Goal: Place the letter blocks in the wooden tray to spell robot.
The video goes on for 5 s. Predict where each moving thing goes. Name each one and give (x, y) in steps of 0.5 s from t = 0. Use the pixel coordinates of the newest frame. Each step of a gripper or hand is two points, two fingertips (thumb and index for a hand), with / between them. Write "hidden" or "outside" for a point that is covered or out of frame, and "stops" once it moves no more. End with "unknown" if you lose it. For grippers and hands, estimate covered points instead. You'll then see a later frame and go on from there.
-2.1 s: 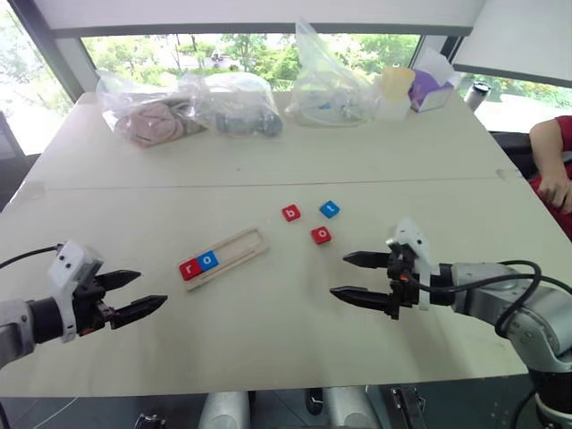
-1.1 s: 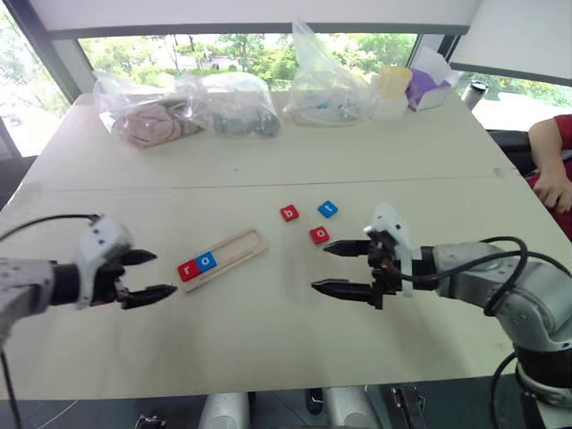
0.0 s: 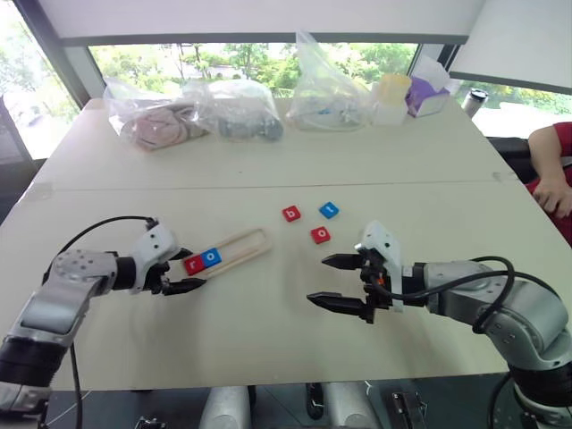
wooden tray: (227, 255) (251, 265) (259, 269) (255, 271) (255, 271) (251, 271) (248, 271) stops
red letter r block: (194, 264) (217, 264) (227, 262) (222, 266) (222, 266) (218, 267) (215, 268) stops
blue letter o block: (211, 257) (235, 262) (245, 263) (240, 266) (240, 266) (236, 266) (233, 267) stops
red letter b block: (291, 214) (293, 214) (292, 213) (289, 213) (289, 213) (324, 219) (372, 235) (354, 246) (354, 247) (349, 245) (308, 249)
red letter o block: (321, 235) (322, 235) (322, 236) (318, 236) hidden hidden (311, 234) (309, 234) (311, 234) (306, 233) hidden
blue letter t block: (329, 209) (331, 210) (332, 211) hidden (327, 209) (323, 209) (319, 209) (318, 208) (319, 209) (314, 207) (314, 207)
left gripper: (193, 253)/(206, 281) (220, 252)/(222, 285) (226, 243)/(223, 280) (198, 222)/(202, 257) (174, 213)/(190, 248) (205, 219)/(219, 256) (233, 228)/(243, 265) (236, 227)/(245, 263) (236, 232)/(242, 270) (234, 243)/(241, 282) (205, 244)/(215, 280)
right gripper: (321, 261)/(307, 297) (323, 258)/(307, 292) (319, 241)/(301, 272) (293, 187)/(273, 209) (282, 199)/(275, 218) (319, 209)/(315, 223) (372, 225)/(361, 237) (368, 230)/(346, 239) (393, 215)/(363, 239) (357, 234)/(343, 264) (314, 238)/(305, 263)
human hand: (534, 195)/(540, 207) (537, 198)/(543, 210) (537, 198)/(543, 210) (532, 194)/(538, 206) (533, 191)/(539, 204) (527, 191)/(534, 203) (524, 189)/(530, 201) (522, 188)/(529, 199) (523, 188)/(529, 199) (516, 184)/(521, 195) (516, 184)/(521, 195)

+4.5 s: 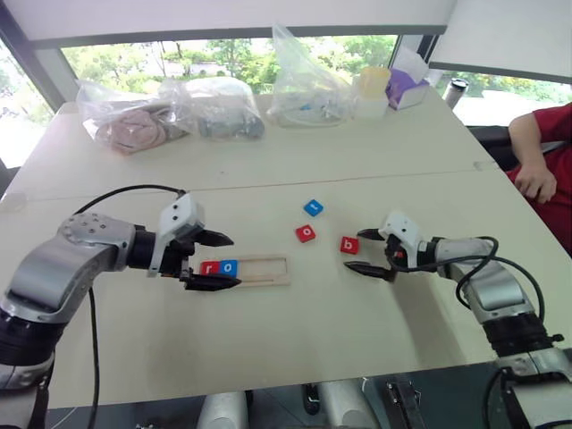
red letter b block: (349, 245) (308, 249) (267, 252) (248, 267) (246, 266) (245, 264) (245, 266) (244, 270) stops
left gripper: (234, 243)/(241, 282) (205, 244)/(215, 280) (175, 246)/(189, 279) (170, 250)/(188, 283) (172, 251)/(190, 282) (175, 249)/(193, 280) (176, 247)/(194, 279) (178, 247)/(195, 279) (179, 246)/(196, 278) (181, 245)/(197, 277) (204, 220)/(220, 254)
right gripper: (357, 234)/(343, 264) (314, 238)/(305, 263) (270, 242)/(266, 262) (253, 257)/(250, 277) (249, 251)/(243, 282) (250, 229)/(240, 267) (255, 213)/(242, 246) (254, 221)/(243, 255) (252, 221)/(241, 257) (249, 222)/(239, 258) (308, 197)/(283, 220)
human hand: (516, 184)/(521, 195) (516, 184)/(521, 195) (516, 184)/(522, 196) (514, 183)/(521, 193) (488, 152)/(492, 160) (462, 127)/(466, 136) (464, 128)/(468, 139) (464, 128)/(469, 139) (466, 130)/(470, 141) stops

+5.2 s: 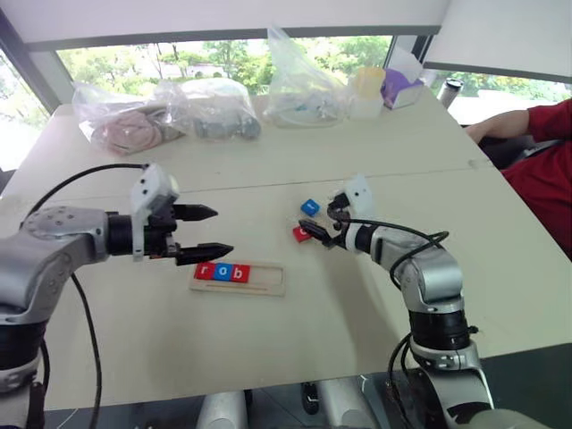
red letter o block: (303, 233) (303, 233) (319, 241) (340, 251) (346, 254) (339, 254) (309, 257) (278, 259) (268, 265) (265, 269) (262, 273)
left gripper: (218, 213)/(234, 248) (226, 231)/(241, 264) (234, 236)/(247, 269) (242, 237)/(253, 272) (244, 240)/(251, 277) (236, 249)/(239, 289) (219, 249)/(224, 288) (202, 248)/(210, 288) (194, 249)/(204, 288) stops
right gripper: (331, 199)/(299, 222) (310, 219)/(293, 236) (318, 228)/(303, 245) (334, 234)/(317, 254) (353, 237)/(339, 264) (354, 240)/(349, 272) (320, 244)/(315, 271) (285, 248)/(281, 270) (273, 254)/(269, 275) (269, 256)/(264, 283) (265, 258)/(259, 290)
human hand: (466, 131)/(472, 142) (469, 137)/(479, 152) (467, 134)/(475, 147) (464, 128)/(469, 139) (461, 126)/(467, 136) (468, 131)/(474, 139) outside outside outside outside outside

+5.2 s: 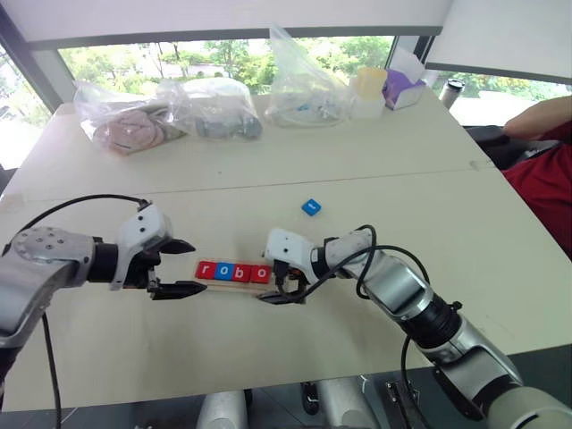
blue letter t block: (311, 207) (311, 207) (311, 207) (311, 207) (345, 217) (335, 244) (329, 260) (326, 260) (322, 258) (314, 254) (306, 245)
left gripper: (196, 249)/(207, 287) (201, 236)/(214, 273) (220, 189)/(240, 220) (217, 205)/(239, 233) (232, 210)/(252, 242) (238, 205)/(257, 238) (239, 207)/(256, 240) (237, 211)/(254, 245) (236, 217)/(253, 251) (232, 218)/(250, 251) (224, 218)/(242, 251)
right gripper: (265, 255)/(256, 297) (274, 238)/(265, 274) (323, 198)/(301, 215) (317, 201)/(304, 213) (349, 209)/(337, 222) (345, 214)/(322, 231) (344, 216)/(318, 238) (331, 225)/(324, 256) (316, 230)/(327, 267) (312, 236)/(319, 263) (307, 236)/(308, 255)

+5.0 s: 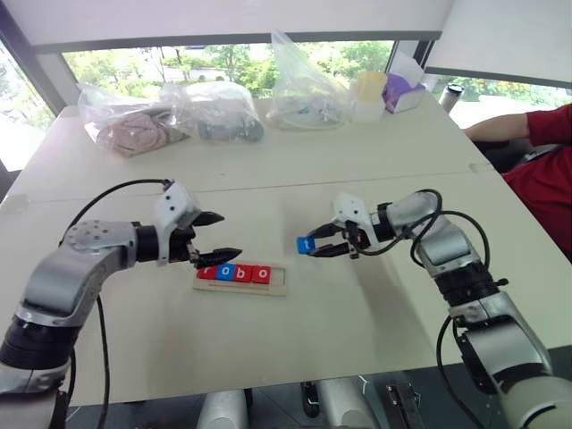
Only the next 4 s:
blue letter t block: (306, 245) (293, 271) (283, 270) (278, 273) (273, 275) stops
left gripper: (224, 218)/(242, 251) (223, 220)/(240, 253) (223, 219)/(240, 252) (223, 221)/(241, 253) (223, 222)/(241, 254) (222, 222)/(240, 254) (208, 220)/(226, 251) stops
right gripper: (307, 236)/(308, 255) (296, 261)/(293, 281) (288, 260)/(283, 280) (283, 263)/(278, 283) (279, 261)/(273, 283) (282, 237)/(272, 268) (308, 226)/(295, 262) (293, 243)/(282, 282) (290, 241)/(277, 281)

